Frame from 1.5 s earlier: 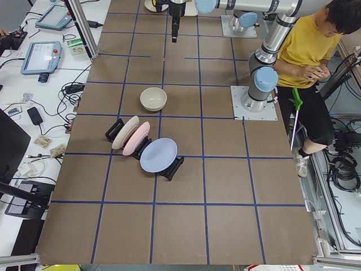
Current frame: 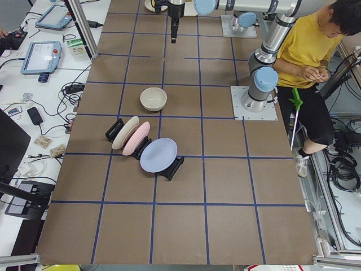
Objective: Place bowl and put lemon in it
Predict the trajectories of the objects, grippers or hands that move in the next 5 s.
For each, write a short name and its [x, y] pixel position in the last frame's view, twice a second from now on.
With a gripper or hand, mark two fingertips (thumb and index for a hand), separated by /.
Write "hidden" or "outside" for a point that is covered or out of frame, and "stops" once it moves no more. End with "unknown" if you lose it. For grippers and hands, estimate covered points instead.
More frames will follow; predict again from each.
robot's right gripper: outside outside outside outside outside outside outside outside outside [155, 0]/outside [156, 3]/outside

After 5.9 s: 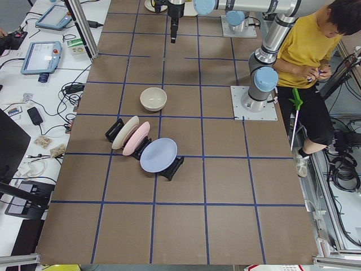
cream bowl: [153, 99] [153, 99] [153, 99] [153, 99] [153, 99] [153, 99] [153, 99] [153, 96] [153, 88] [154, 77] [158, 63]
small flat blue item: [320, 72] hidden hidden [316, 77] [316, 76] [316, 75] [316, 76] [316, 78] stops
hand of person in yellow on the left: [317, 71]/[319, 75] [316, 71]/[318, 76] [315, 72]/[317, 76] [314, 74]/[316, 78] [313, 74]/[315, 78] [313, 74]/[315, 78] [313, 75]/[314, 80] [312, 76]/[313, 81] stops
hand of person in yellow on the right: [322, 71]/[318, 76] [321, 73]/[317, 77] [320, 75]/[316, 79] [318, 75]/[315, 79] [319, 75]/[316, 79] [321, 74]/[317, 78] [321, 76]/[317, 79] [320, 77]/[316, 81] stops
robot's left gripper: [173, 43]/[174, 33] [173, 43]/[174, 33] [172, 45]/[173, 35] [161, 79]/[160, 68] [151, 103]/[152, 91] [151, 112]/[152, 100] [153, 115]/[154, 104] [154, 113]/[155, 110] [152, 103]/[152, 103] [153, 83]/[153, 83] [160, 63]/[160, 63]
robot's right gripper: [158, 6]/[156, 1] [158, 7]/[156, 2] [158, 7]/[156, 2] [158, 7]/[157, 4] [159, 6]/[157, 2] [161, 1]/outside outside outside outside stops

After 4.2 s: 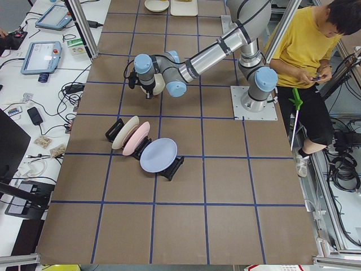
cream bowl: [152, 84] [156, 70] [160, 56] [163, 51] stops
yellow lemon: hidden hidden [165, 2] [165, 3] [165, 8] [164, 18] [163, 37] [164, 48] [164, 52] stops
robot's left gripper: [152, 95]/[152, 95] [157, 71]/[157, 71] [163, 60]/[163, 60] [165, 60]/[165, 60] [161, 63]/[160, 56] [157, 67]/[159, 55] [167, 50]/[170, 39] [172, 43]/[175, 33] stops
robot's right gripper: [162, 0]/outside [163, 1]/outside [164, 5]/[164, 1] [164, 8]/[165, 4] [164, 13]/[165, 9] [163, 25]/[163, 20] [162, 43]/[163, 38] [164, 52]/[165, 47] [165, 56]/[166, 50] [162, 48]/[163, 41] [158, 18]/[161, 12]

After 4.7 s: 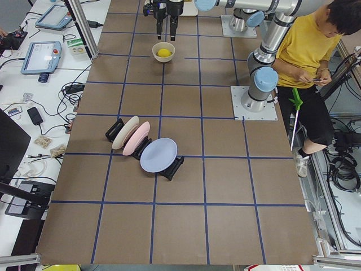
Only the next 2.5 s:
robot's right gripper: [160, 40]/[161, 34] [160, 10]/[164, 3] [166, 1]/outside stops

